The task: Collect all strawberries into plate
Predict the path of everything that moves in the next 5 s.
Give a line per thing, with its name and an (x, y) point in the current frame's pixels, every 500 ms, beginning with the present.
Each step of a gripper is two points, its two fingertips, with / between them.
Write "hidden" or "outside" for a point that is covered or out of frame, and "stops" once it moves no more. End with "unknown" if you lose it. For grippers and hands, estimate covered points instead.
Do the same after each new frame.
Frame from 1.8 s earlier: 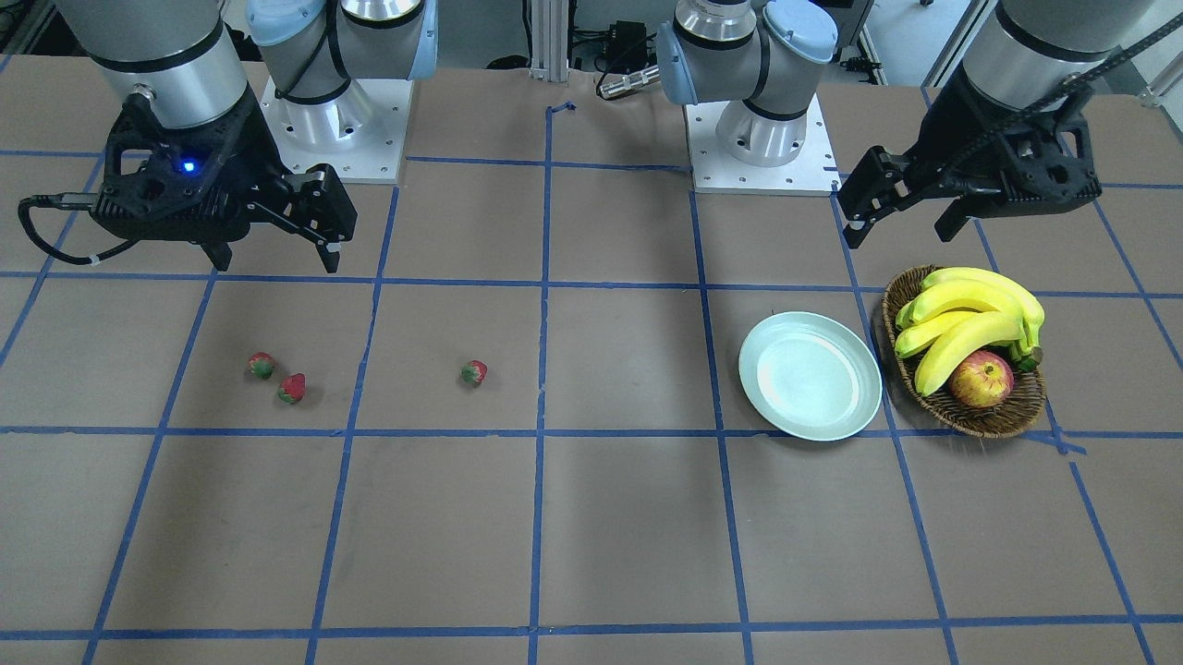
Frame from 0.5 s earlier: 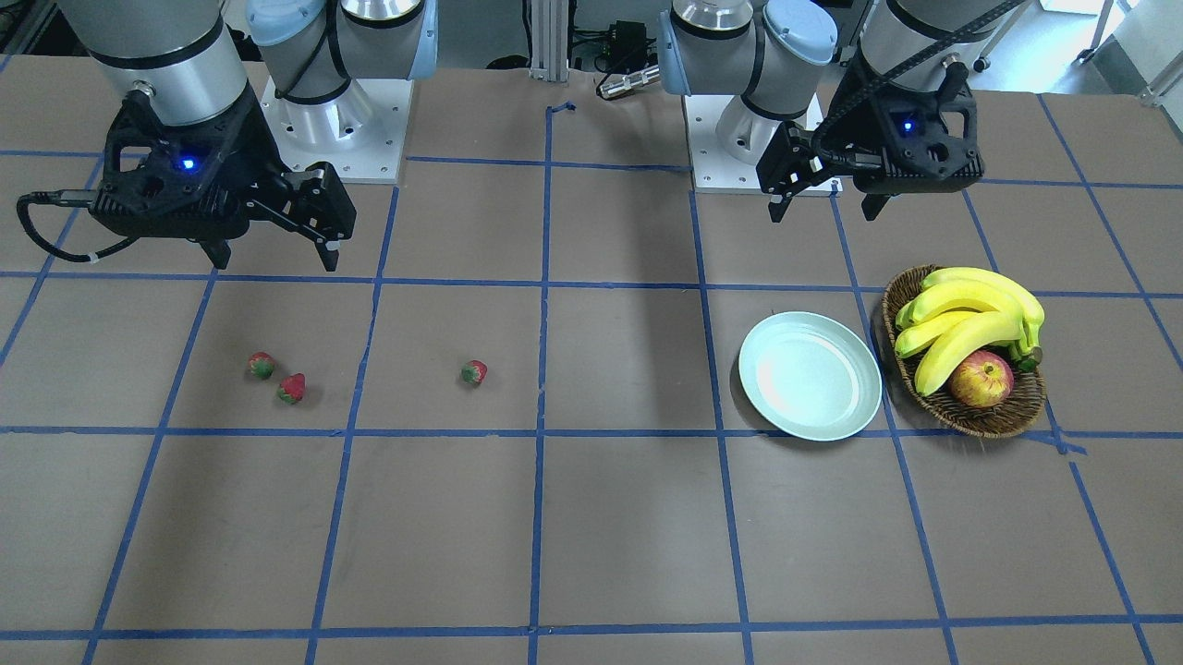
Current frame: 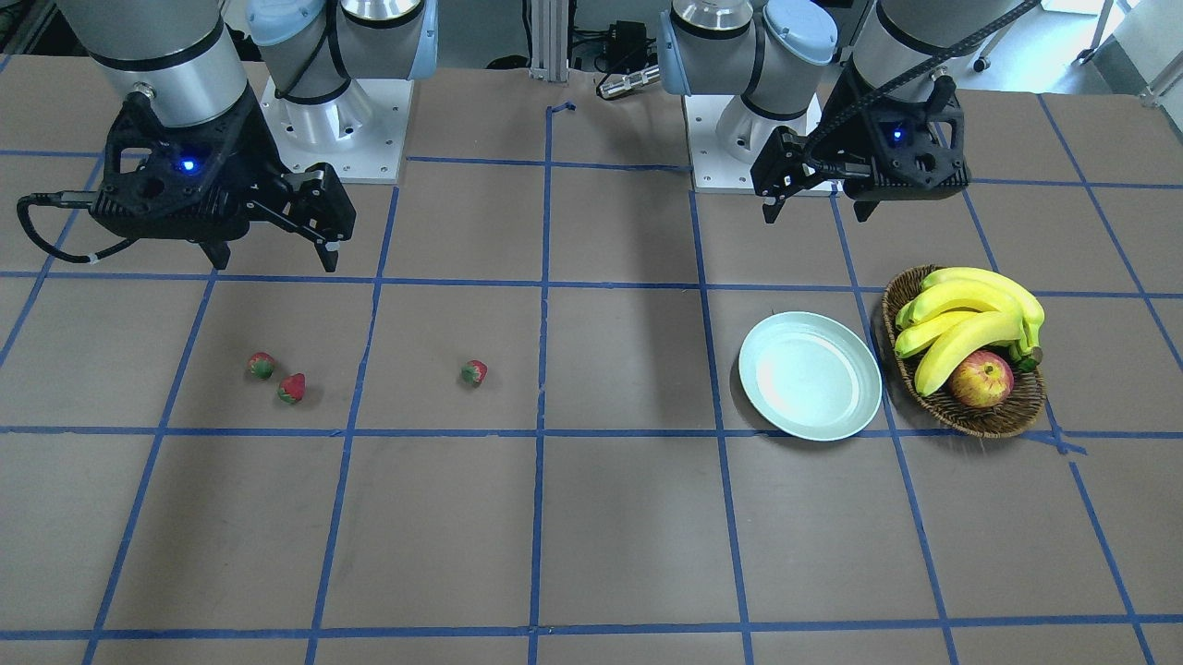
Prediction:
red strawberry: (473, 373) (473, 373) (473, 373) (473, 373) (473, 373) (473, 373) (515, 374) (568, 374) (621, 375) (634, 376) (635, 377)
robot's right gripper: (330, 264)/(230, 262) (338, 269)/(241, 268) (415, 316)/(326, 313) (481, 364)/(408, 358) (500, 375)/(439, 369) (500, 371)/(454, 366) (504, 372)/(483, 370) (595, 369)/(575, 365) (643, 364)/(623, 361) (650, 362)/(606, 356) (604, 370)/(538, 362)

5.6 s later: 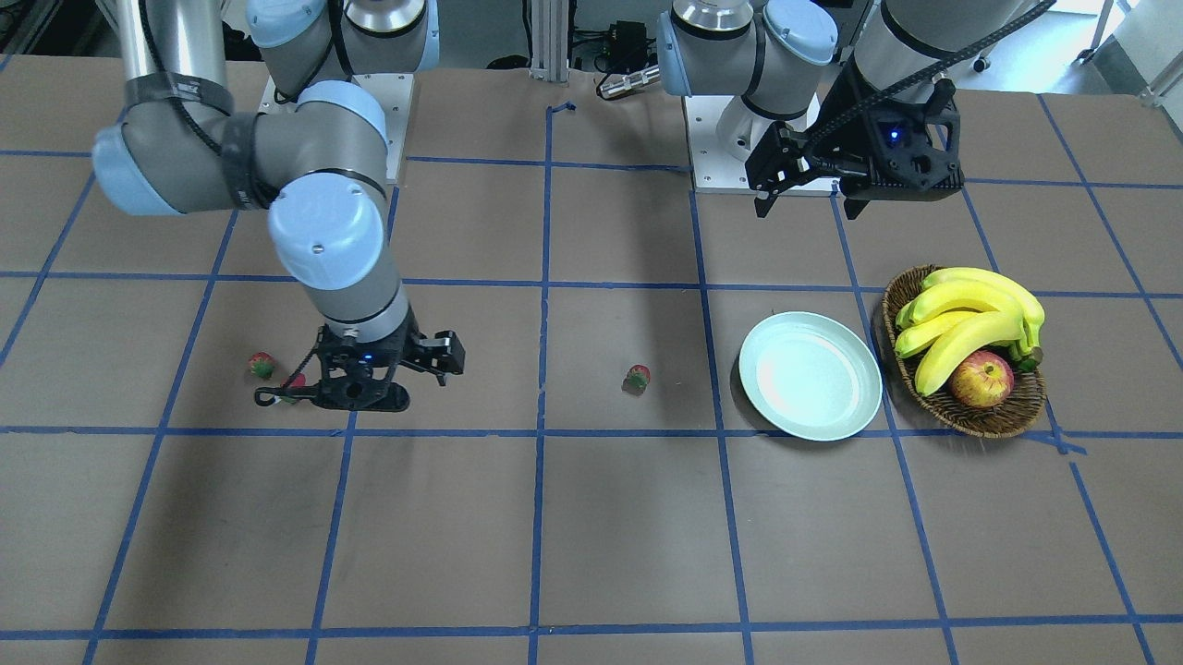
red strawberry: (292, 388) (292, 388) (292, 388) (292, 388) (296, 389) (320, 394) (410, 381) (520, 363) (596, 348) stops
robot's right gripper: (436, 377)/(364, 375) (350, 377)/(280, 381) (329, 382)/(263, 390) (326, 380)/(265, 387) (318, 383)/(278, 388) (323, 392)/(298, 394) (459, 380)/(436, 380) (579, 354)/(557, 353) (609, 345)/(587, 345) (611, 348)/(551, 345) (477, 373)/(407, 367)

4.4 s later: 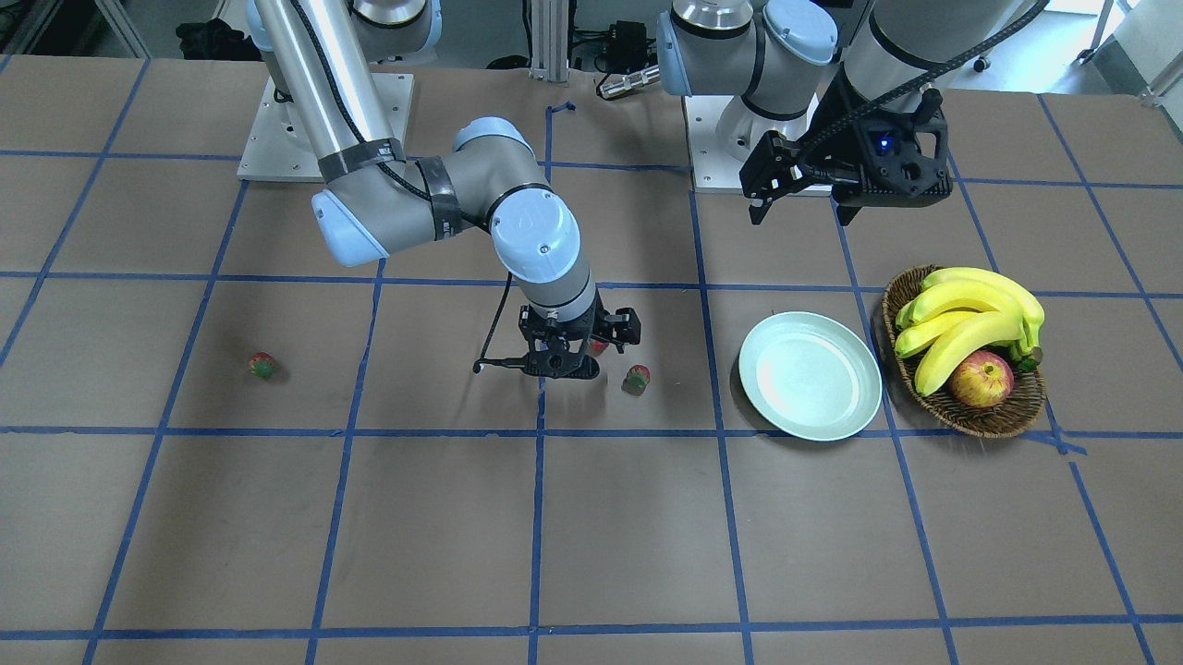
robot's right gripper: (618, 345)/(563, 343) (507, 369)/(439, 363) (362, 381)/(288, 381) (292, 368)/(222, 375) (303, 354)/(241, 362) (284, 359)/(252, 362) (308, 377)/(284, 377) (478, 366)/(456, 364) (594, 357)/(574, 354) (618, 349)/(598, 347) (626, 350)/(588, 347)

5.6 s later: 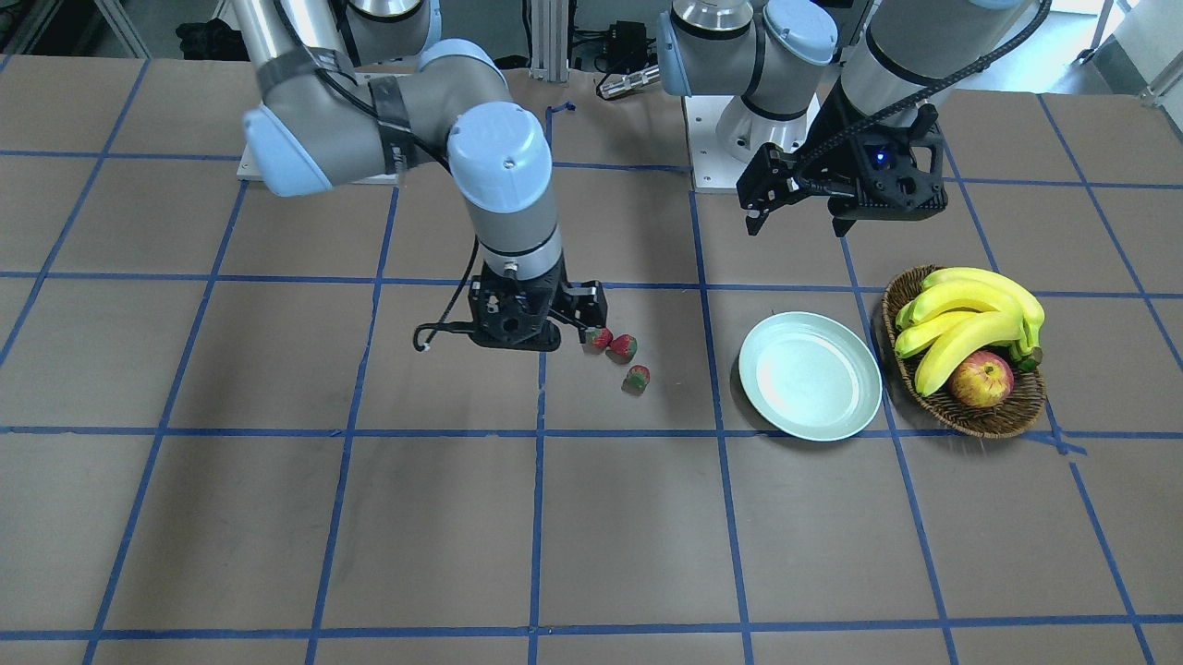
robot's left gripper: (833, 229)/(754, 228) (827, 275)/(750, 274) (767, 331)/(693, 326) (716, 349)/(649, 341) (698, 368)/(634, 360) (682, 387)/(619, 377) (668, 386)/(620, 378) (655, 383)/(633, 380) (721, 400)/(696, 398) (825, 392)/(801, 391) (856, 387)/(832, 386)
robot's right gripper: (586, 336)/(517, 332) (474, 284)/(392, 277) (387, 230)/(293, 226) (376, 235)/(280, 236) (373, 240)/(276, 243) (368, 240)/(270, 242) (349, 243)/(249, 243) (336, 244)/(234, 244) stops

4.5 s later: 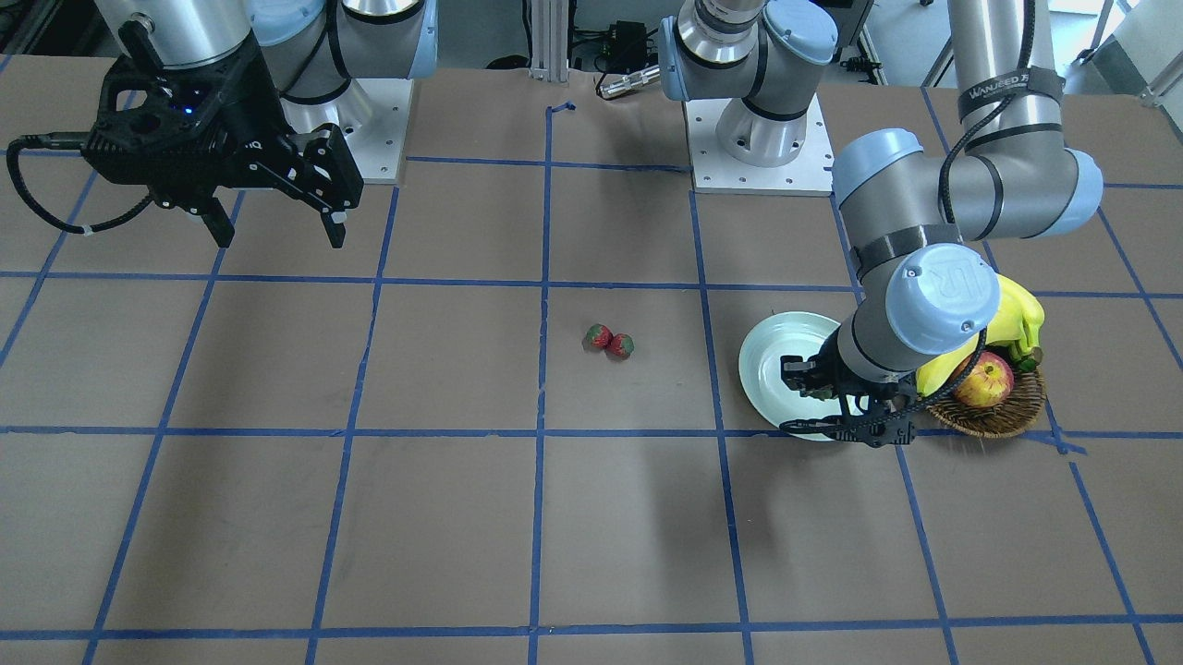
robot's left gripper: (828, 391)/(804, 390) (856, 388)/(833, 387) (858, 392)/(827, 392) (874, 388)/(808, 387) (807, 375)/(739, 370) (696, 357)/(628, 351) (648, 359)/(585, 347) (636, 355)/(577, 342) (635, 351)/(577, 336) stops

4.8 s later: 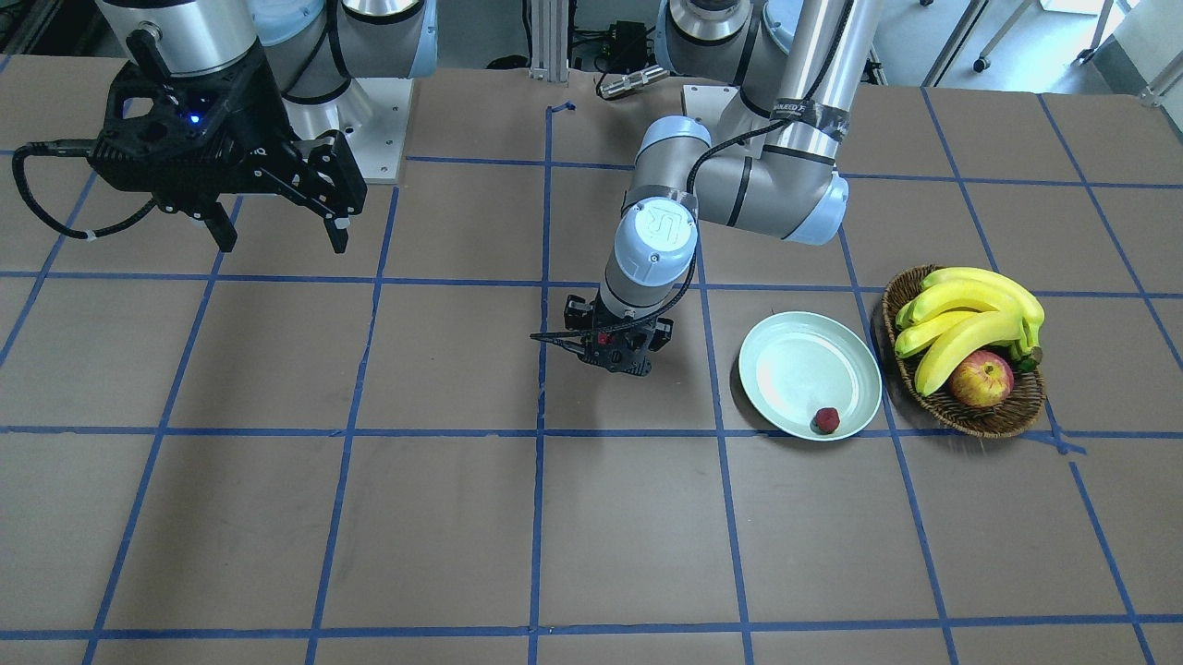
red strawberry: (599, 338) hidden hidden hidden hidden hidden hidden hidden hidden hidden (619, 288)
robot's left gripper: (627, 348)/(586, 338) (624, 354)/(586, 345) (608, 351)/(605, 350) (621, 348)/(588, 344) (632, 336)/(574, 333) (628, 333)/(577, 330) (621, 336)/(581, 334) (606, 343)/(585, 342) (657, 375)/(634, 374) (781, 386)/(758, 386) (827, 366)/(804, 366)

